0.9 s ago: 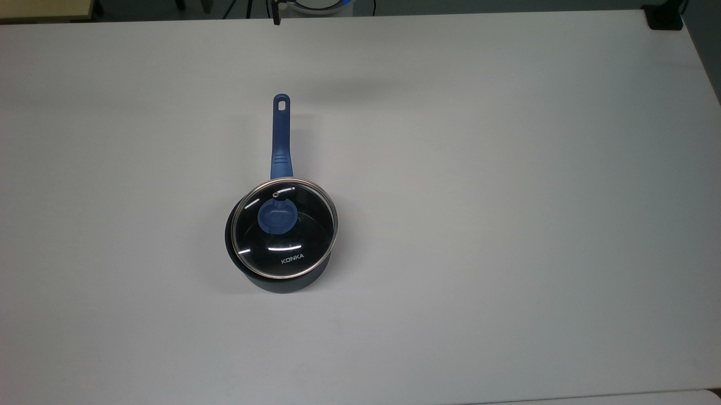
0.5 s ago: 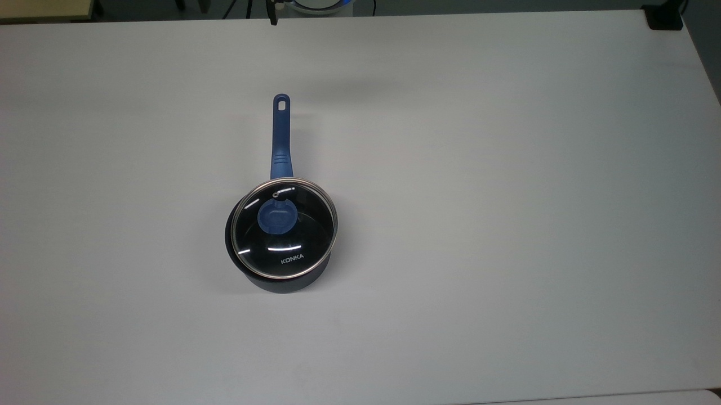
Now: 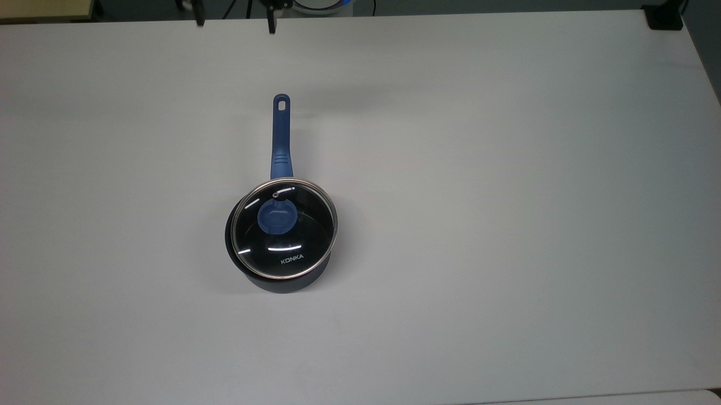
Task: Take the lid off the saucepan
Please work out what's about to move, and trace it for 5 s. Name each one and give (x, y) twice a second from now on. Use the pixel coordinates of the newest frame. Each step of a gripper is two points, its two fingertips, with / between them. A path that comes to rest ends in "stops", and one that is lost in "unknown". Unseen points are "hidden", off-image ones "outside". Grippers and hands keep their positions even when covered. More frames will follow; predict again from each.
glass lid with blue knob: (284, 228) (284, 228) (284, 228) (284, 228) (282, 229) (288, 195) (328, 137) (361, 110) (366, 122) (365, 131) (365, 132)
gripper: (205, 27)/(269, 33) (213, 146)/(273, 155) (241, 198)/(295, 212) (255, 211)/(305, 224) (259, 216)/(296, 226) (253, 204)/(291, 215) (314, 103)/(354, 109) (351, 101)/(385, 103) (354, 117)/(386, 118) (344, 104)/(393, 107) (294, 43)/(355, 55)

